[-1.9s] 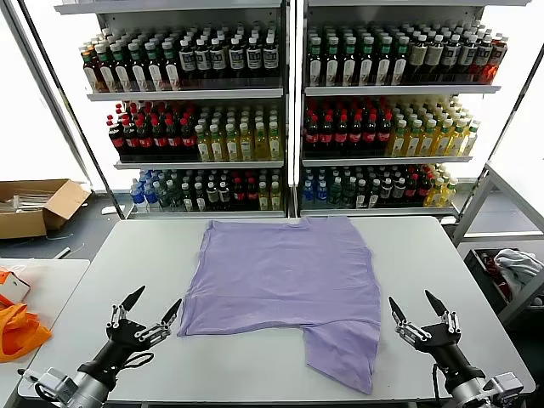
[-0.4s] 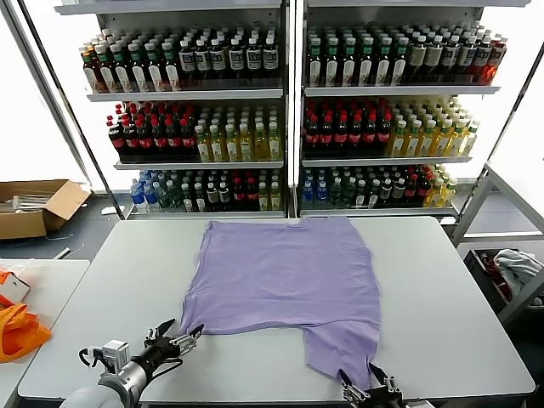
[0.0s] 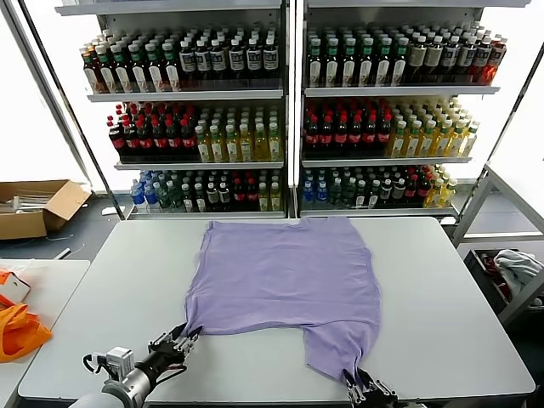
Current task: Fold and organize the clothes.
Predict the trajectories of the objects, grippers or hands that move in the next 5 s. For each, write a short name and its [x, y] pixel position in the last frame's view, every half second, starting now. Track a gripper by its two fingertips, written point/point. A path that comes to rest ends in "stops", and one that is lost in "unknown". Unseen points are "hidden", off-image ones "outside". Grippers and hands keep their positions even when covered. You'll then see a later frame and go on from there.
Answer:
purple T-shirt: [291, 286] [291, 286] [294, 297] [293, 287] [295, 273] [292, 269] [292, 269] [292, 269] [292, 270] [292, 276] [289, 289]
robot's left gripper: [192, 330]/[203, 332] [197, 331]/[199, 331] [196, 332]/[198, 333] [197, 309]/[199, 310] [201, 285]/[203, 285] [202, 272]/[208, 273] [184, 284]/[208, 287] [184, 298]/[211, 302] [194, 302]/[205, 303] [193, 311]/[194, 311] [181, 336]/[183, 336]
robot's right gripper: [351, 380]/[346, 381] [358, 381]/[356, 382] [368, 382]/[365, 382] [379, 314]/[376, 315] [377, 276]/[375, 276] [368, 258]/[356, 259] [386, 282]/[355, 285] [387, 310]/[362, 309] [375, 312]/[370, 312] [372, 320]/[369, 320] [375, 339]/[373, 340]

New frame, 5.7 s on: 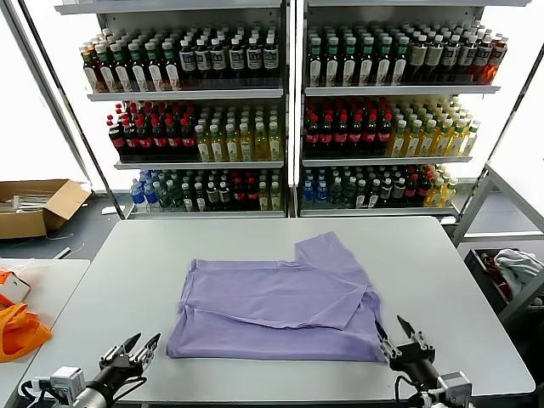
purple T-shirt: [285, 307] [285, 307] [285, 307] [285, 307] [285, 307] [282, 306] [277, 302] [275, 306] [275, 317] [277, 323] [277, 323]
robot's left gripper: [142, 331]/[161, 331] [153, 291]/[184, 295] [181, 262]/[207, 267] [187, 257]/[211, 261] [194, 263]/[208, 265] [199, 263]/[200, 263] [192, 247]/[193, 248] [185, 258]/[186, 258] [184, 294]/[185, 295] [173, 304]/[183, 307] [156, 310]/[186, 311]
robot's right gripper: [401, 308]/[374, 314] [386, 257]/[355, 265] [358, 231]/[333, 237] [344, 237]/[321, 242] [330, 240]/[320, 242] [323, 228]/[321, 228] [330, 223]/[328, 223] [351, 254]/[349, 255] [365, 303]/[363, 303] [383, 301]/[369, 303] [416, 288]/[381, 292]

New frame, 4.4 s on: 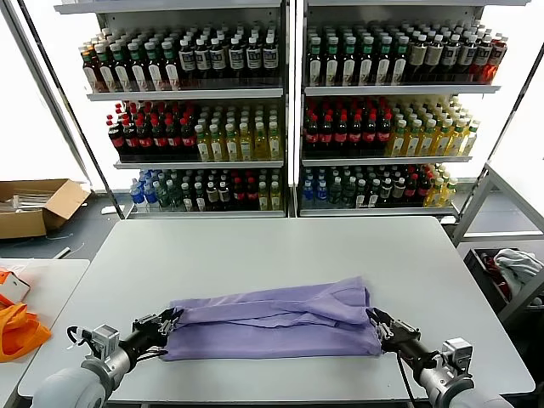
purple T-shirt: [277, 323] [277, 323] [277, 323] [268, 322] [226, 317] [194, 312] [212, 316] [216, 318] [217, 319] [218, 319] [225, 319]
robot's left gripper: [178, 306]/[184, 308] [159, 306]/[185, 309] [162, 326]/[188, 323] [173, 328]/[179, 327] [113, 296]/[115, 295] [121, 262]/[123, 262] [213, 285]/[214, 285] [238, 298]/[252, 301] [190, 284]/[221, 288] [156, 295]/[187, 296] [179, 305]/[196, 305]
robot's right gripper: [376, 308]/[366, 310] [412, 287]/[380, 290] [426, 291]/[389, 294] [428, 287]/[391, 290] [424, 283]/[386, 286] [425, 283]/[386, 286] [418, 282]/[380, 285] [411, 283]/[373, 287] [407, 285]/[370, 289] [401, 286]/[364, 291] [399, 286]/[362, 290]

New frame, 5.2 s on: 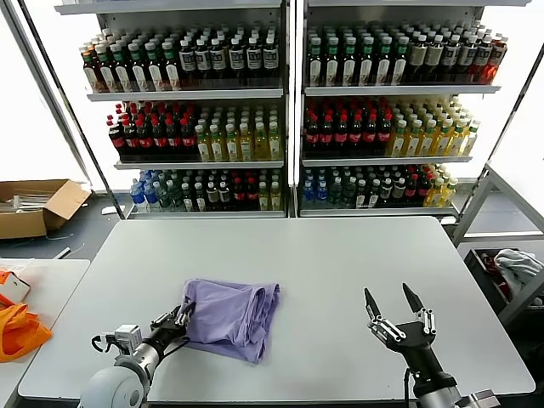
purple T-shirt: [228, 320] [177, 306] [94, 286] [182, 291] [257, 294] [277, 295] [277, 295] [280, 296] [294, 299] [300, 301] [300, 301]
robot's left gripper: [188, 305]/[197, 305] [131, 296]/[134, 296] [64, 260]/[67, 259] [202, 269]/[204, 269] [298, 288]/[301, 288] [297, 272]/[312, 271] [243, 255]/[271, 256] [214, 248]/[242, 248] [200, 244]/[229, 244] [197, 244]/[226, 244] [194, 246]/[224, 246]
robot's right gripper: [399, 287]/[363, 291] [399, 286]/[363, 290] [399, 285]/[363, 288] [402, 289]/[365, 292] [399, 297]/[363, 299] [385, 299]/[350, 300] [351, 306]/[321, 303] [328, 314]/[315, 313] [342, 307]/[340, 307] [365, 295]/[349, 296] [336, 279]/[305, 281]

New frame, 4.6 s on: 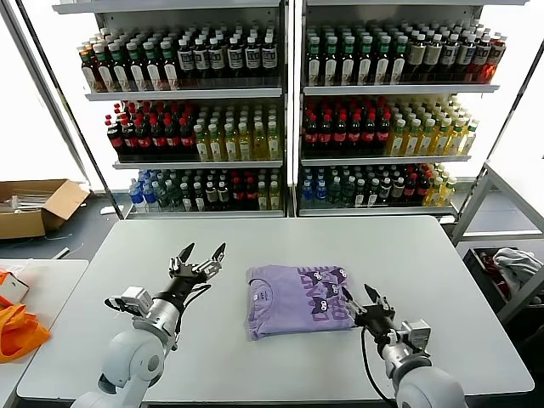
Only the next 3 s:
robot's left gripper: [196, 243]/[225, 243] [193, 247]/[222, 247] [191, 248]/[221, 247] [177, 241]/[209, 241] [148, 242]/[180, 242] [125, 247]/[158, 247] [120, 250]/[153, 251]
robot's right gripper: [364, 290]/[344, 292] [331, 281]/[300, 283] [321, 279]/[290, 282] [360, 247]/[324, 251] [405, 263]/[367, 265] [422, 274]/[383, 275] [427, 278]/[387, 279]

